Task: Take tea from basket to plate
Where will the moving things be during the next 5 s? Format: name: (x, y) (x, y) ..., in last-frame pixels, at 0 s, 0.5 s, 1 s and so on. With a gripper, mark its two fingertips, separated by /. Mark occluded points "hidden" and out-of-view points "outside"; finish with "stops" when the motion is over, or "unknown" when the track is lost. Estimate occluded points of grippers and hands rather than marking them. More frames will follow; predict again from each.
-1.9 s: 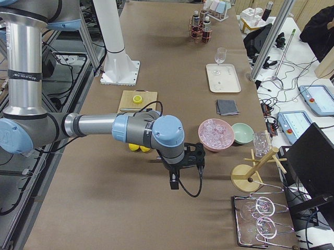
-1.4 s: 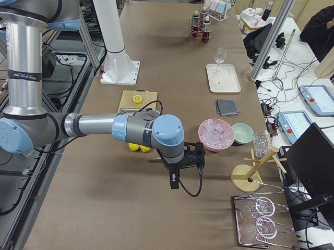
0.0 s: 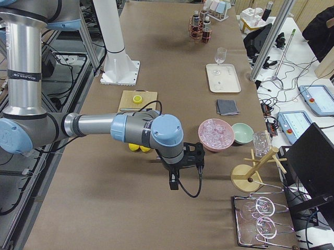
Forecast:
copper wire basket: (200, 28) (200, 28) (200, 28) (200, 28) (200, 28) (200, 28) (199, 27) (199, 29) (194, 35) (192, 42) (187, 49)
tea bottle with white cap: (207, 30) (207, 30) (207, 30) (207, 30) (207, 30) (207, 29) (208, 29) (208, 31) (203, 38) (198, 46) (193, 54)
tea bottle with white cap: (195, 24) (195, 24) (195, 24) (195, 24) (195, 24) (195, 24) (196, 23) (195, 25) (190, 31) (186, 38) (181, 46)
tea bottle with white cap: (203, 20) (203, 20) (203, 20) (203, 20) (203, 20) (202, 19) (202, 18) (203, 20) (201, 26) (199, 34) (195, 41)
robot's left gripper: outside outside outside (207, 0)/(198, 2) (208, 1)/(201, 2) (206, 2)/(204, 2) (206, 1)/(204, 1) (205, 1)/(203, 2) (200, 8)/(197, 9) (199, 14)/(196, 15) (191, 23)/(188, 24)
robot's right gripper: (176, 163)/(176, 185) (176, 163)/(176, 185) (176, 163)/(176, 185) (176, 164)/(176, 185) (176, 164)/(176, 186) (176, 164)/(176, 186) (176, 164)/(176, 186) (176, 163)/(176, 185) (177, 162)/(177, 184) (177, 154)/(179, 175) (191, 121)/(196, 138)

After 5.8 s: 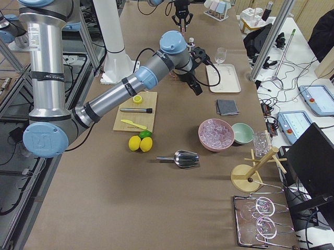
copper wire basket: (181, 61) (178, 63) (175, 65) stops
tea bottle with white cap: (174, 58) (171, 59) (168, 61) stops
tea bottle with white cap: (189, 52) (185, 53) (181, 54) stops
robot's left gripper: (185, 34)/(181, 34) (182, 36)/(179, 36) (180, 40)/(176, 40) (179, 40)/(176, 40) (180, 39)/(176, 40) (179, 38)/(176, 38) stops
robot's right gripper: (187, 82)/(198, 94) (185, 76)/(197, 87) (188, 70)/(201, 80) (196, 54)/(208, 63) (192, 48)/(202, 56) (188, 50)/(197, 59) (183, 52)/(191, 61) (181, 51)/(190, 59) (181, 52)/(190, 60) (181, 53)/(189, 60) (179, 53)/(187, 61)

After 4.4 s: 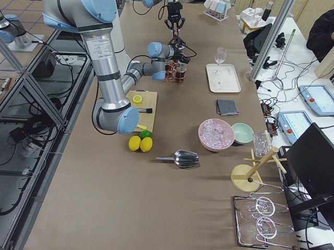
tea bottle with white cap: (181, 69) (181, 69) (181, 69) (181, 69) (181, 69) (181, 69) (182, 68) (188, 63) (194, 58) (201, 55) (213, 55)
robot's right gripper: (181, 52)/(190, 60) (179, 53)/(188, 61) (181, 55)/(186, 60) (182, 55)/(187, 59) (183, 55)/(188, 58) (184, 56)/(188, 59) (184, 56)/(188, 58) (187, 49)/(190, 51) (192, 40)/(196, 42) (207, 38)/(211, 40) (227, 41)/(231, 44)

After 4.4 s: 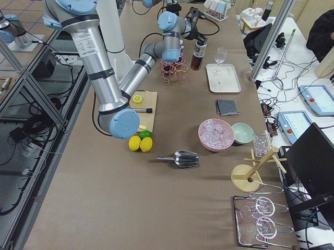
copper wire basket: (174, 66) (175, 62) (175, 58) (177, 51) (180, 41) (184, 30) (188, 26) (193, 24) (198, 24) stops
tea bottle with white cap: (198, 55) (211, 55) (223, 56) (228, 59) (227, 64) (227, 70) (226, 72) (226, 74) stops
tea bottle with white cap: (168, 62) (168, 58) (169, 54) (172, 47) (175, 37) (179, 27) (184, 23) (190, 21) (195, 20) stops
tea bottle with white cap: (180, 55) (180, 52) (181, 48) (183, 41) (184, 31) (186, 21) (192, 18) (198, 16) (204, 17) stops
robot's left gripper: (176, 38)/(173, 38) (176, 36)/(173, 36) (177, 30)/(174, 31) (180, 21)/(177, 21) (185, 9)/(182, 10) (188, 0)/(185, 1) outside outside outside stops
robot's right gripper: (202, 37)/(206, 40) (223, 40)/(227, 43) (234, 40)/(238, 43) (236, 41)/(240, 44) (236, 50)/(239, 53) (233, 57)/(236, 59) (230, 60)/(233, 62) (231, 60)/(233, 63) (231, 61)/(233, 64) (229, 60)/(235, 65) (232, 52)/(241, 60)

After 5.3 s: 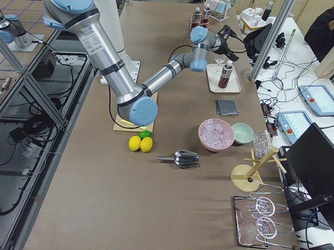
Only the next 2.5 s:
robot's right gripper: (230, 50)/(239, 59) (215, 68)/(221, 77) (207, 108)/(211, 118) (191, 141)/(192, 156) (178, 161)/(176, 180) (176, 168)/(173, 187)

